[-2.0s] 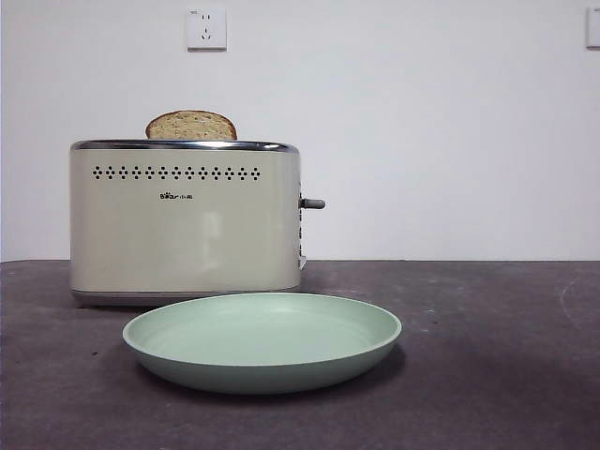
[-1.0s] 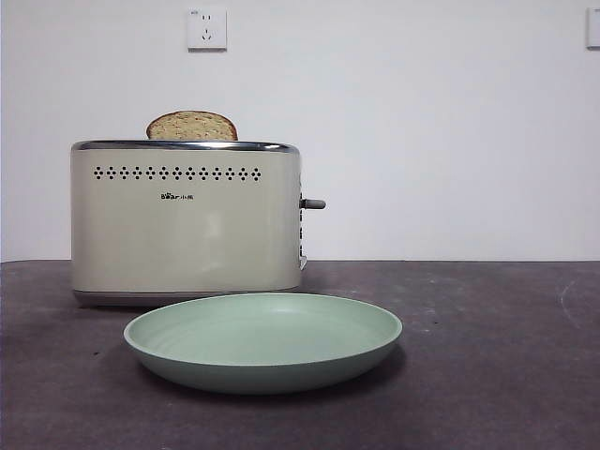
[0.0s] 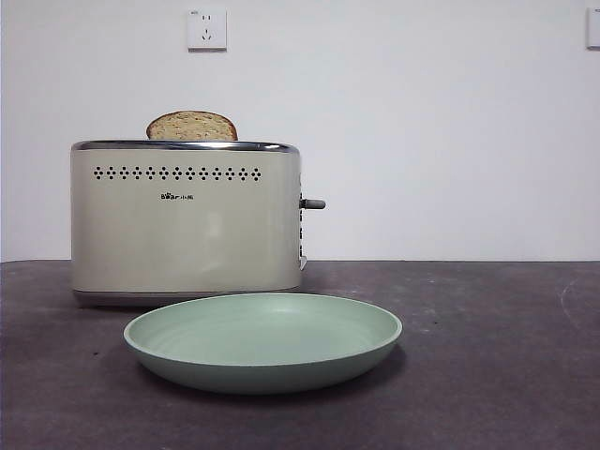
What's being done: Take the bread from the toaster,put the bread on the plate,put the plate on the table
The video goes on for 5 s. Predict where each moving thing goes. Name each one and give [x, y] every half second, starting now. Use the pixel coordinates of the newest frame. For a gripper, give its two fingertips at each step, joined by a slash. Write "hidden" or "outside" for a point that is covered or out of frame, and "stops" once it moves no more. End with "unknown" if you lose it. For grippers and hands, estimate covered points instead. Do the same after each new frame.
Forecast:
slice of bread: [191, 169] [191, 169] [191, 169] [191, 169] [191, 169] [191, 169] [194, 165] [197, 154] [195, 95] [180, 22] hidden
left gripper: outside outside outside [105, 29]/[152, 4] [130, 72]/[175, 55] [160, 123]/[202, 115] [185, 136]/[208, 134] [193, 126]/[200, 126] [184, 57]/[190, 57] outside outside

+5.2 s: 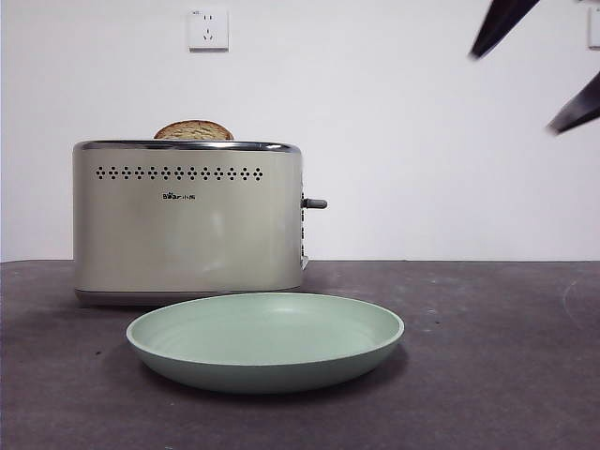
slice of bread: hidden hidden hidden hidden hidden hidden [255, 0] [263, 38] [277, 102] [292, 112] [389, 176]
pale green plate: [263, 341] [263, 341] [263, 341] [263, 341] [266, 344] [261, 254] [255, 112] [264, 85] [277, 122] [290, 116] [393, 185]
left gripper: outside outside outside outside outside outside outside outside [241, 81]/[305, 31] [187, 0]/[252, 14] outside
right gripper: [473, 56]/[550, 129] [405, 187]/[471, 234] [364, 279]/[420, 310] [373, 325]/[405, 344] [376, 333]/[394, 339] [371, 255]/[383, 257] [376, 136]/[387, 140] [388, 106]/[400, 111] [399, 125]/[409, 128] [411, 126]/[422, 130] [491, 172]/[500, 173]

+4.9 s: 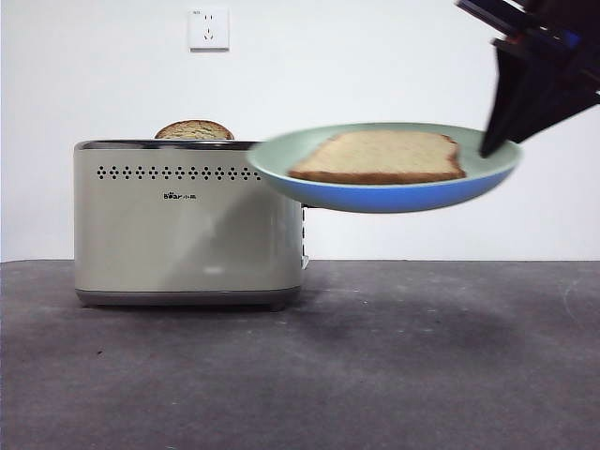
slice of bread: [381, 158] [445, 300] [438, 319] stops
pale green plate: [384, 167] [449, 307] [442, 328] stops
right gripper: [484, 156]/[493, 157] [537, 283]/[546, 285] [527, 319]/[540, 323] [505, 206]/[575, 231] [502, 75]/[574, 123] outside outside outside outside outside outside

